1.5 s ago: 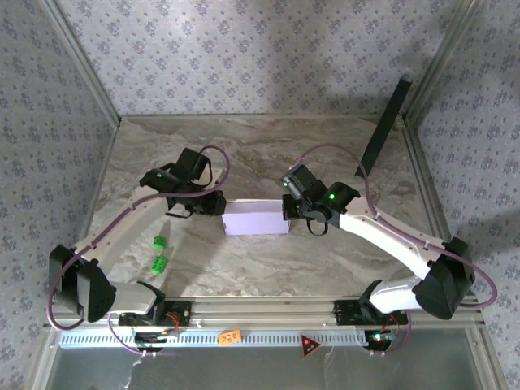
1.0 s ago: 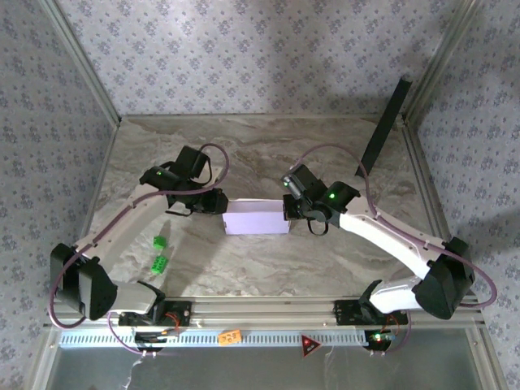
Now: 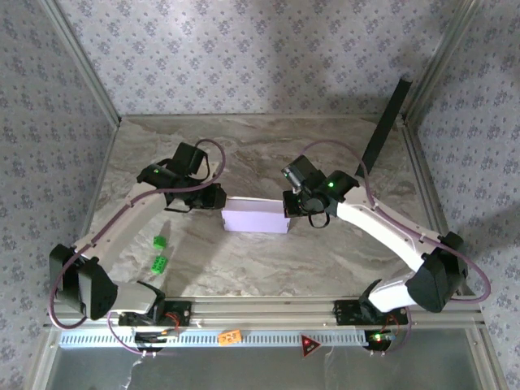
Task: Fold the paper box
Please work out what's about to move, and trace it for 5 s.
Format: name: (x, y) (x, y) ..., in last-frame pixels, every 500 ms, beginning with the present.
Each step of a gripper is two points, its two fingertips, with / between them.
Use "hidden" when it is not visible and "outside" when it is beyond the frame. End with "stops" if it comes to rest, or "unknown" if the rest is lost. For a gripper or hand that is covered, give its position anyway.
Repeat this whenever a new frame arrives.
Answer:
robot's left gripper: (220, 203)/(224, 203) (222, 201)/(222, 201) (222, 202)/(223, 202) (219, 205)/(220, 205) (217, 208)/(217, 208) (211, 213)/(217, 213) (213, 196)/(219, 196) (217, 204)/(220, 204) (218, 204)/(220, 204) (219, 203)/(222, 203) (223, 211)/(223, 211)
robot's right gripper: (291, 207)/(292, 207) (292, 208)/(292, 208) (292, 208)/(292, 208) (291, 207)/(291, 207) (289, 208)/(289, 207) (288, 212)/(288, 212) (288, 212)/(288, 212) (284, 206)/(291, 206) (277, 206)/(278, 205) (277, 205)/(278, 205) (283, 208)/(284, 208)

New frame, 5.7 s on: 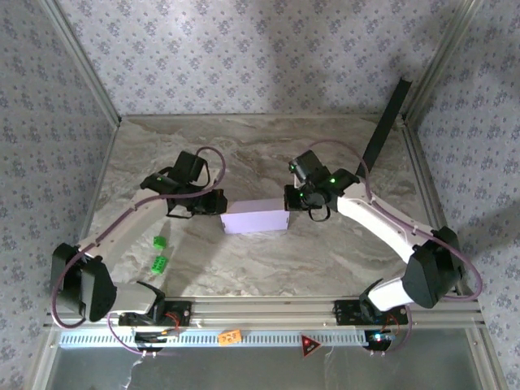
lavender paper box: (255, 216) (255, 216) (255, 216) (257, 215) (257, 203) (257, 190) (257, 189) (255, 197) (253, 204) stops
robot's left gripper: (225, 209)/(226, 209) (221, 207)/(226, 207) (214, 206)/(230, 205) (221, 208)/(235, 206) (221, 183)/(237, 182) (226, 176)/(241, 176) (226, 212)/(240, 210) (220, 209)/(235, 207) (226, 202)/(239, 199) (222, 198)/(237, 195) (217, 213)/(232, 209)
robot's right gripper: (288, 203)/(289, 203) (287, 202)/(290, 202) (279, 201)/(296, 201) (275, 203)/(291, 204) (273, 183)/(289, 183) (274, 174)/(291, 173) (274, 215)/(291, 214) (275, 214)/(294, 215) (271, 204)/(287, 206) (267, 201)/(284, 203) (267, 201)/(284, 203)

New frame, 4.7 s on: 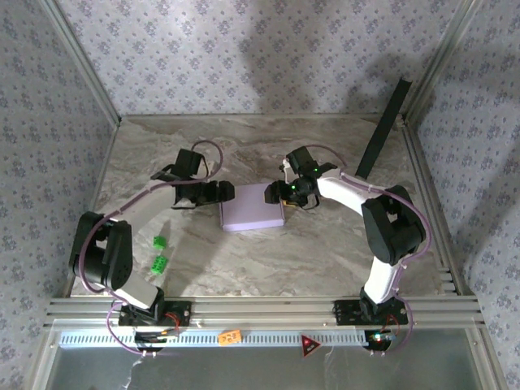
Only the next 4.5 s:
lavender paper box: (251, 206) (251, 206) (221, 188) (185, 168) (172, 162) stops
robot's left gripper: (215, 199)/(232, 195) (219, 211)/(233, 207) (191, 185)/(205, 179) (154, 166)/(168, 158) (142, 166)/(155, 156) (137, 164)/(153, 152) (135, 169)/(159, 156) (135, 201)/(163, 193) (138, 195)/(165, 188) (149, 188)/(176, 186)
robot's right gripper: (267, 201)/(284, 203) (266, 201)/(282, 203) (238, 188)/(253, 190) (201, 163)/(214, 166) (187, 158)/(200, 160) (187, 169)/(208, 166) (240, 167)/(266, 159) (325, 182)/(355, 180) (352, 189)/(380, 191) (348, 186)/(375, 188)

